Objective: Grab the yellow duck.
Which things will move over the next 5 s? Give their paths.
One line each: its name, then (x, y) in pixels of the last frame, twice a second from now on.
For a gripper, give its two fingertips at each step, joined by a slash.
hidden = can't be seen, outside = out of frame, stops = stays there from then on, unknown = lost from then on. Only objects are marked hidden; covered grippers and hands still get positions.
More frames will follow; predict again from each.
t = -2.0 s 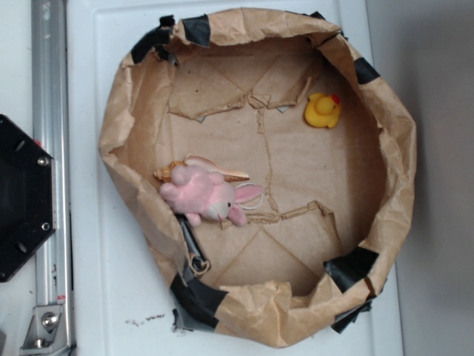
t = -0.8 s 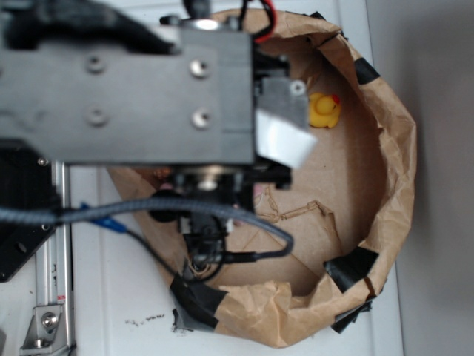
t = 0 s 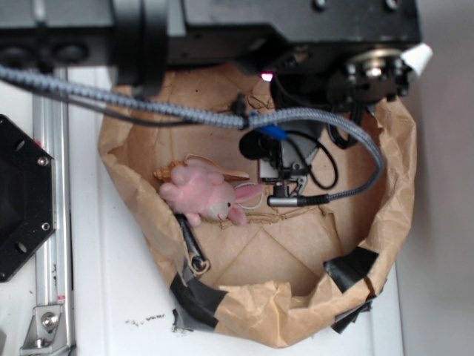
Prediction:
black robot gripper: (276, 162)/(284, 53) (276, 162)/(284, 53) (288, 172)/(279, 62) (300, 165)/(283, 60) (313, 151)/(301, 57) (323, 144)/(314, 60) (326, 142)/(323, 61) (308, 145)/(306, 59) (297, 142)/(293, 53) (307, 130)/(298, 45) (310, 126)/(301, 43)

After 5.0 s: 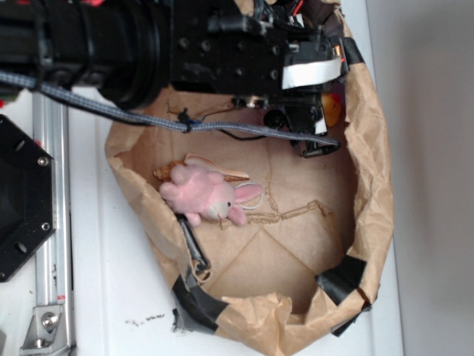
black robot gripper: (310, 126)/(301, 43) (313, 123)/(306, 43) (315, 123)/(307, 43) (320, 131)/(311, 51) (322, 139)/(315, 58) (327, 145)/(320, 64) (329, 147)/(323, 68) (327, 132)/(323, 85) (326, 122)/(323, 97) (314, 131)/(314, 105) (295, 148)/(299, 119)

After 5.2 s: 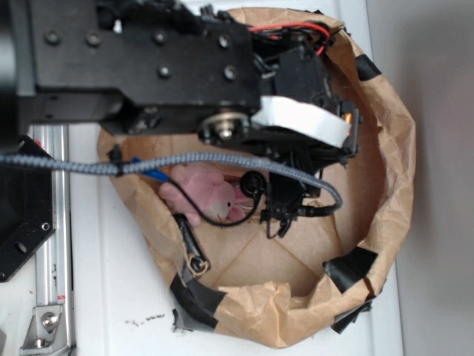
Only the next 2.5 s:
black robot gripper: (287, 154)/(293, 125) (284, 156)/(289, 128) (282, 159)/(284, 133) (281, 164)/(283, 139) (286, 166)/(289, 141) (298, 156)/(302, 129)

